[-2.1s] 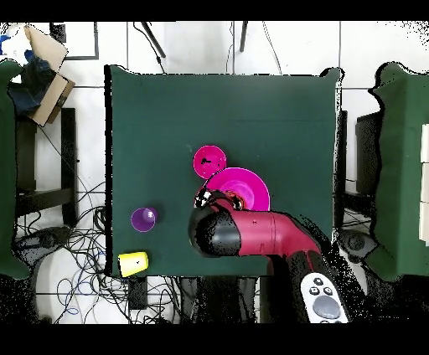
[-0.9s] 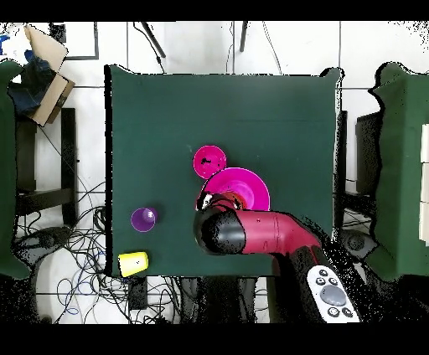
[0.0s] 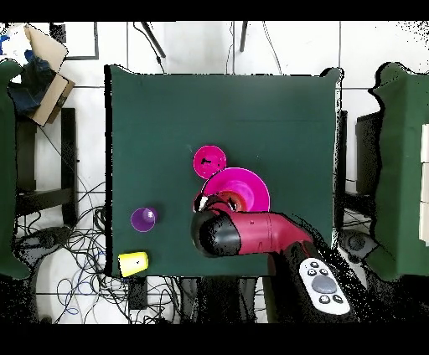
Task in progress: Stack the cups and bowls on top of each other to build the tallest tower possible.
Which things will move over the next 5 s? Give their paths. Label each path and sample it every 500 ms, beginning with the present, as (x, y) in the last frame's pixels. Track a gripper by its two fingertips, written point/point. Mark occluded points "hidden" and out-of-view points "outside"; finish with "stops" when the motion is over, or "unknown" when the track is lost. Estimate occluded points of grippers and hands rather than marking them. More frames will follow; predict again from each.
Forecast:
gripper: (215, 194)/(215, 194) (211, 197)/(211, 197) (216, 196)/(216, 196) (222, 199)/(222, 199) (211, 197)/(211, 197) (192, 174)/(192, 174) (177, 163)/(177, 163) (169, 166)/(169, 166) (172, 165)/(172, 165) (175, 167)/(175, 167) (175, 168)/(175, 168)

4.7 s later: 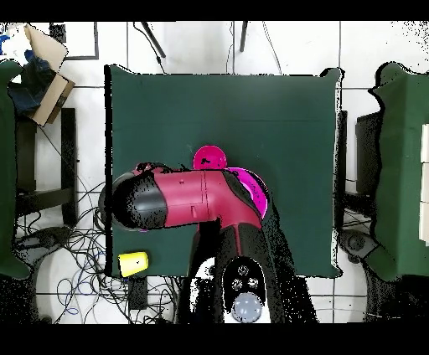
gripper: (174, 168)/(174, 168) (176, 168)/(176, 168) (178, 168)/(178, 168) (179, 170)/(179, 170) (178, 167)/(178, 167) (182, 157)/(182, 157) (187, 150)/(187, 150) (192, 140)/(192, 140) (196, 124)/(196, 124) (199, 115)/(199, 115) (195, 107)/(195, 107)

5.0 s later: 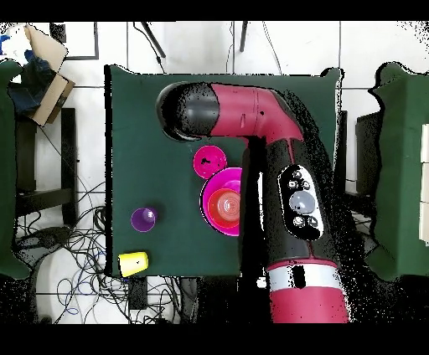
gripper: (195, 107)/(195, 107) (185, 103)/(200, 109) (187, 105)/(201, 110) (198, 109)/(212, 115) (209, 114)/(223, 120) (205, 115)/(219, 120) (194, 118)/(207, 122) (187, 127)/(200, 131) (186, 133)/(199, 137) stops

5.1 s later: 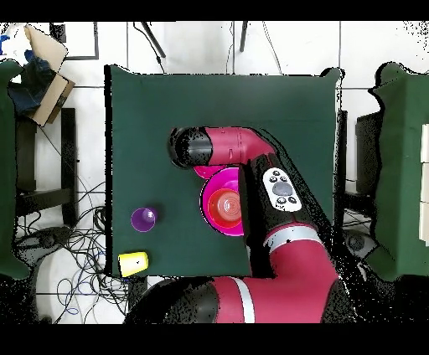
gripper: (184, 137)/(197, 140) (185, 146)/(197, 149) (188, 157)/(200, 159) (191, 160)/(203, 163) (191, 157)/(203, 160) (192, 156)/(204, 159) (191, 159)/(203, 161) (191, 159)/(204, 162) (193, 159)/(205, 161) (194, 161)/(205, 163) (194, 167)/(206, 169)

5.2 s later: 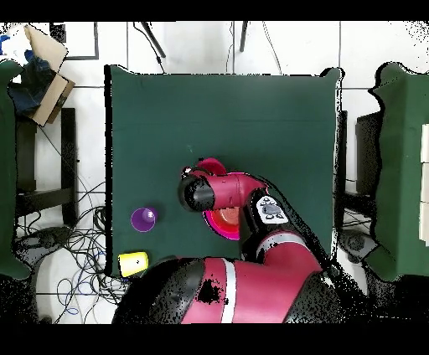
small pink bowl: (210, 173) (222, 171) (222, 172) (216, 172) (194, 171) (176, 165) hidden (227, 170) (245, 182) (248, 196) (247, 206)
gripper: (198, 168)/(204, 169) (209, 165)/(209, 165) (208, 166)/(208, 166) (197, 165)/(197, 165) (172, 163)/(172, 163) (167, 158)/(167, 158) (191, 158)/(191, 158) (222, 161)/(222, 161) (231, 177)/(231, 177) (226, 189)/(226, 189) (223, 200)/(223, 200)

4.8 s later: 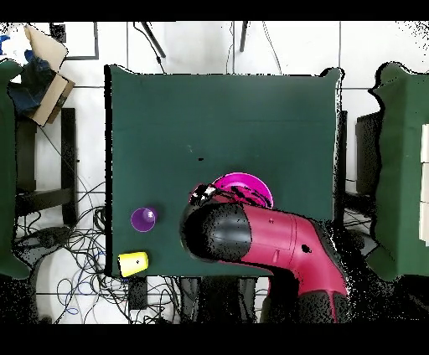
small pink bowl: (247, 203) (247, 212) (245, 218) (246, 219) (243, 220) (240, 222) (236, 222) (234, 222) (233, 218) stops
gripper: (224, 195)/(224, 195) (224, 204)/(224, 204) (223, 210)/(223, 210) (224, 208)/(224, 208) (221, 212)/(221, 212) (218, 218)/(218, 218) (217, 215)/(217, 215) (218, 214)/(218, 214) (216, 215)/(220, 216) (211, 214)/(225, 219) (211, 214)/(225, 219)

